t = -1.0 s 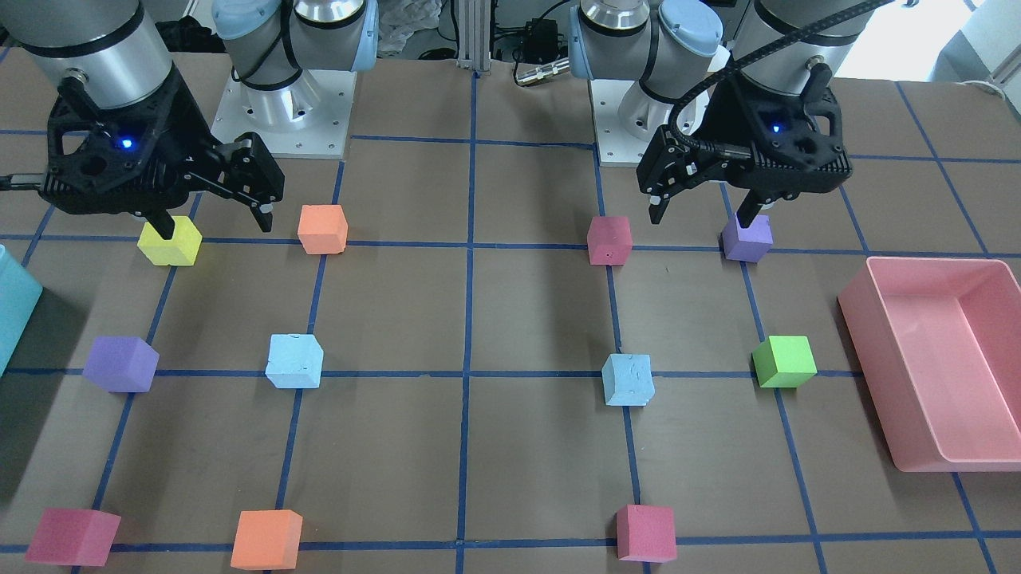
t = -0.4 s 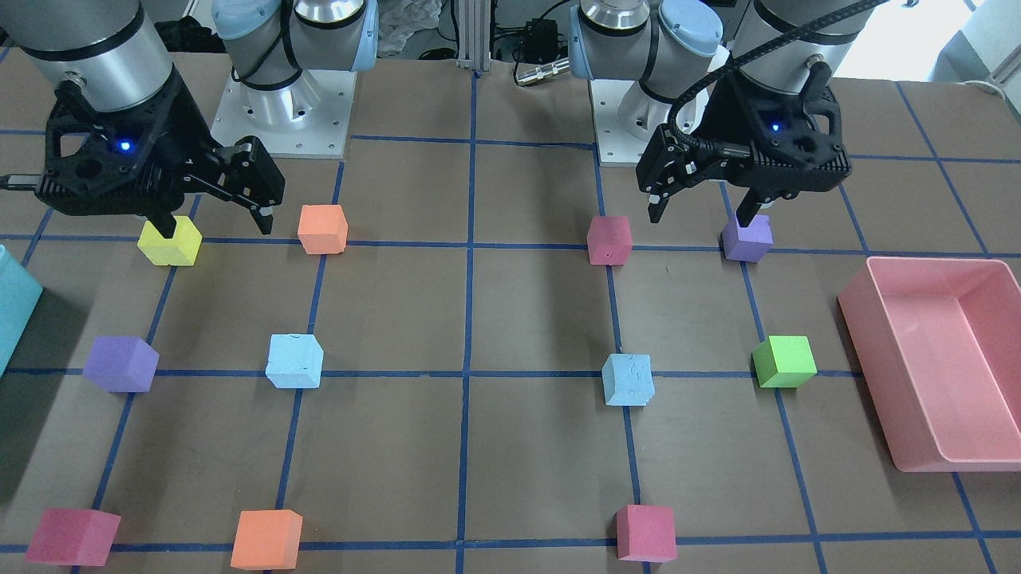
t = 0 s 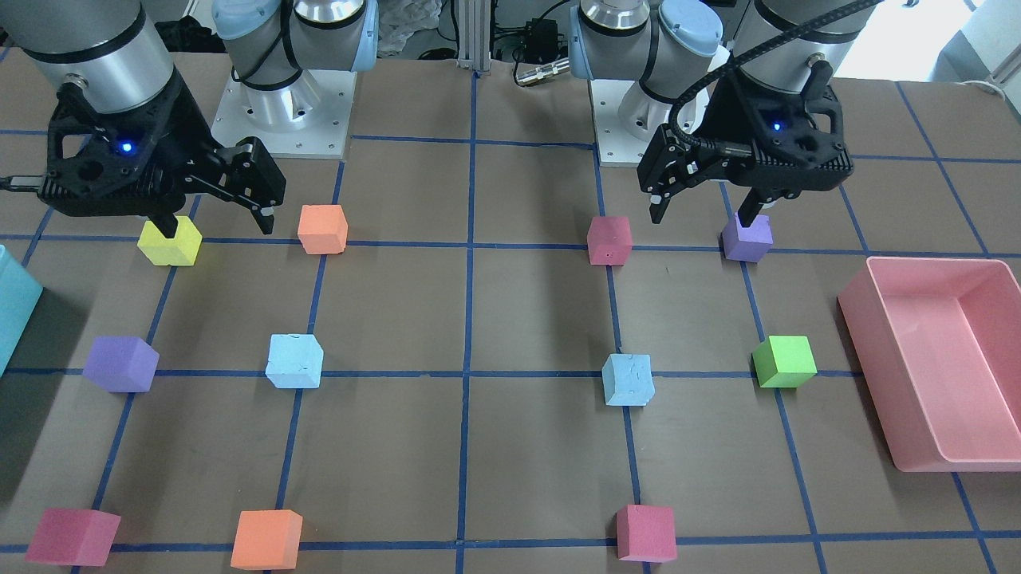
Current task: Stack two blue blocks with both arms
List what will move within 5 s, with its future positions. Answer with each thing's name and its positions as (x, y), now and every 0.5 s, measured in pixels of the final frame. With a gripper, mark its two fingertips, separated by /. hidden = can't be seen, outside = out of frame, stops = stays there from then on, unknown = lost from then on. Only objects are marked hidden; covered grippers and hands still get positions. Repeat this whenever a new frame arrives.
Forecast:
light blue block: (295, 360) (295, 360) (295, 360) (295, 360) (295, 360) (295, 360) (303, 362) (313, 365) (331, 367) (394, 369) (457, 371)
robot's left gripper: (737, 221)/(657, 218) (736, 220)/(656, 216) (728, 220)/(650, 217) (719, 255)/(643, 251) (705, 293)/(633, 291) (690, 327)/(622, 326) (673, 353)/(610, 351) (661, 366)/(602, 364) (653, 376)/(596, 373) (647, 378)/(599, 376) (640, 386)/(609, 385)
robot's right gripper: (266, 227)/(176, 230) (266, 227)/(177, 230) (268, 227)/(180, 231) (270, 232)/(182, 235) (272, 234)/(185, 238) (290, 297)/(214, 302) (316, 365)/(254, 371) (315, 371)/(276, 374) (375, 371)/(339, 375) (473, 370)/(439, 371) (489, 375)/(445, 377)

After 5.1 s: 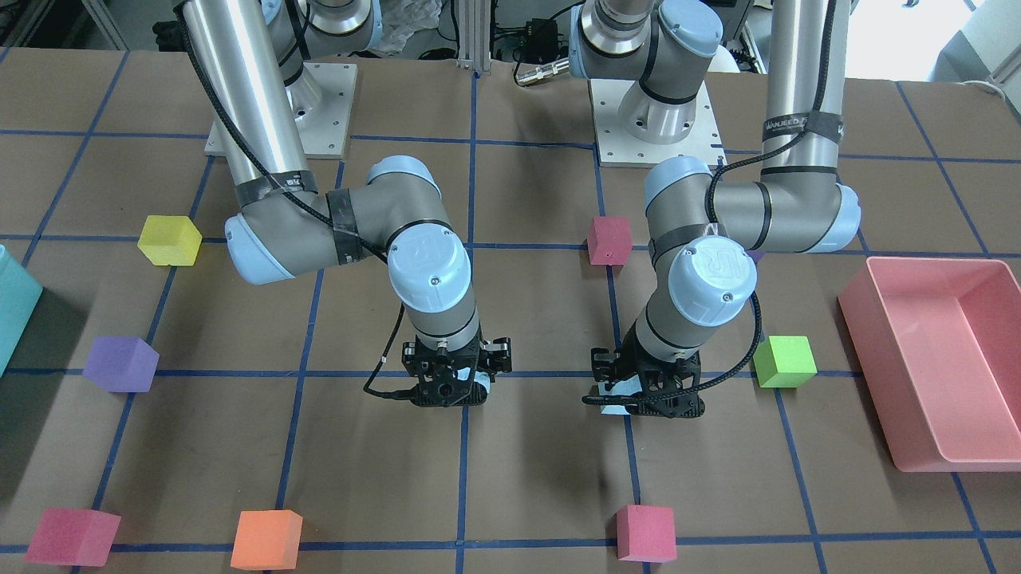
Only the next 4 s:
light blue block: (622, 387) (562, 370) (501, 353) (476, 346) (469, 344) stops
robot's left gripper: (639, 386)/(609, 384) (611, 379)/(579, 378) (517, 349)/(484, 348) (490, 342)/(458, 341) (484, 345)/(452, 344) (497, 353)/(439, 350) (573, 340)/(498, 335) (723, 282)/(639, 273) (739, 247)/(658, 239)
robot's right gripper: (488, 374)/(439, 376) (407, 323)/(333, 322) (305, 246)/(220, 246) (282, 228)/(194, 234) (276, 244)/(185, 251) (277, 254)/(188, 253) (266, 255)/(176, 253) stops

